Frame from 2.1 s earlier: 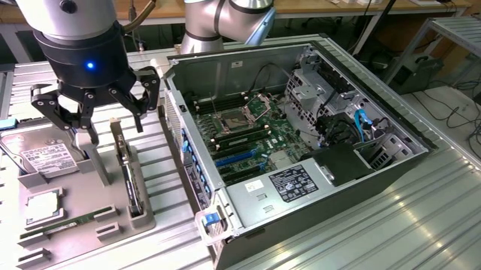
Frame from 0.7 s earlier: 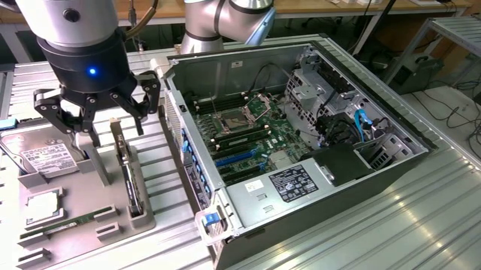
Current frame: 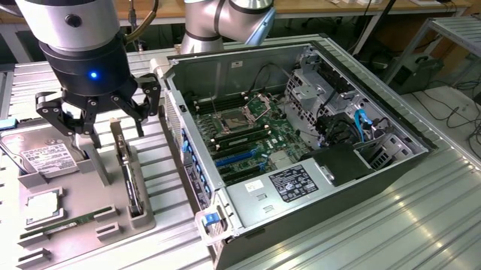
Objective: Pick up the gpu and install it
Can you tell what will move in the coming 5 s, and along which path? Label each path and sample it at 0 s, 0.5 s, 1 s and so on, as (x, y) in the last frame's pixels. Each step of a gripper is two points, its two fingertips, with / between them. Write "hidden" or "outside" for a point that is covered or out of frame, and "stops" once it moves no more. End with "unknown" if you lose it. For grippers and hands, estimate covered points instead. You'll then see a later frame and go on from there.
gripper: (139, 134)/(100, 144) (139, 135)/(101, 145) (139, 136)/(101, 146) (139, 137)/(102, 147) (140, 139)/(102, 149) (140, 140)/(103, 150) (140, 141)/(103, 151) (140, 142)/(103, 152) stops

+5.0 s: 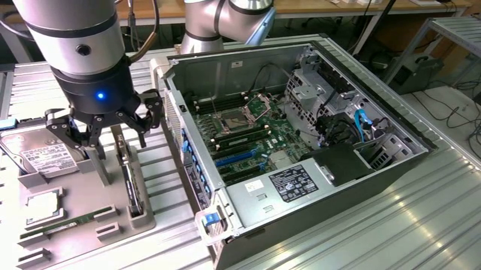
gripper: (141, 145)/(105, 155) (141, 146)/(105, 156) (142, 147)/(106, 157) (142, 148)/(106, 158) (142, 149)/(106, 159) (142, 150)/(107, 160) (143, 151)/(107, 161) (143, 152)/(108, 162) (144, 158)/(110, 169) (146, 163)/(112, 174) (147, 168)/(114, 179)

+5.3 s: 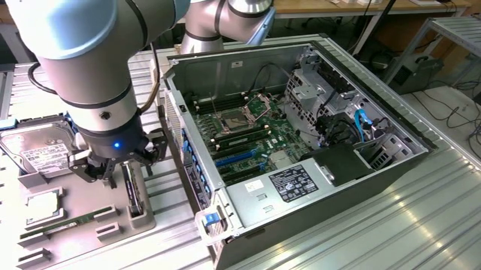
gripper: (148, 173)/(116, 184) (146, 174)/(114, 184) (143, 176)/(112, 187) (145, 177)/(114, 187) (146, 177)/(115, 186) (144, 178)/(118, 186) (144, 179)/(119, 186) (142, 180)/(122, 186) (137, 182)/(127, 185) stops

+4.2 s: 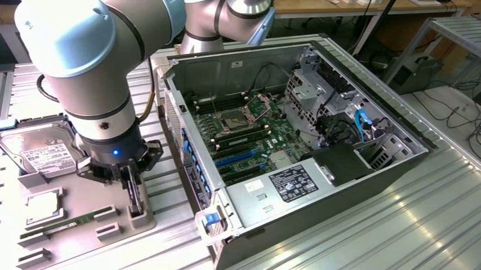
gripper: (137, 182)/(127, 185) (137, 182)/(127, 185) (137, 181)/(127, 184) (137, 180)/(127, 183) (136, 179)/(126, 182) (136, 177)/(126, 180) (135, 176)/(125, 179) (135, 174)/(124, 177) stops

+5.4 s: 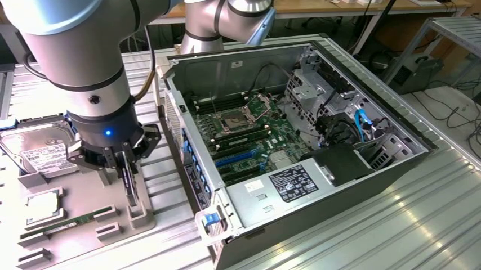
graphics card: (125, 164) (124, 163) (124, 162) (123, 162) (123, 161) (122, 159) (122, 158) (121, 156) (121, 154) (120, 152) (119, 150)
gripper: (133, 170)/(123, 174) (133, 170)/(122, 173) (133, 169)/(122, 172) (133, 168)/(122, 171) (132, 167)/(121, 170) (132, 166)/(121, 169) (132, 164)/(120, 168) (131, 163)/(120, 166) (130, 160)/(119, 163) (129, 158)/(118, 161) (128, 155)/(116, 158)

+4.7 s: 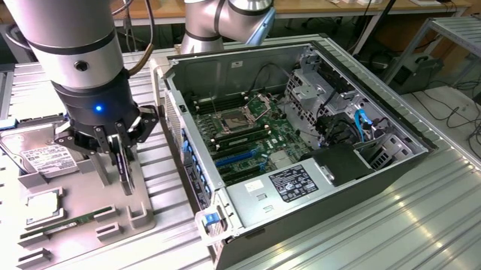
graphics card: (119, 151) (119, 149) (118, 148) (117, 146) (116, 143) (116, 142) (115, 140) (114, 138) (113, 136) (113, 134) (112, 132)
gripper: (129, 157)/(117, 160) (128, 154)/(116, 157) (127, 152)/(115, 155) (127, 150)/(114, 154) (126, 149)/(114, 152) (125, 147)/(113, 150) (125, 145)/(112, 148) (124, 143)/(111, 146) (123, 141)/(110, 144) (123, 139)/(110, 142) (122, 137)/(109, 140)

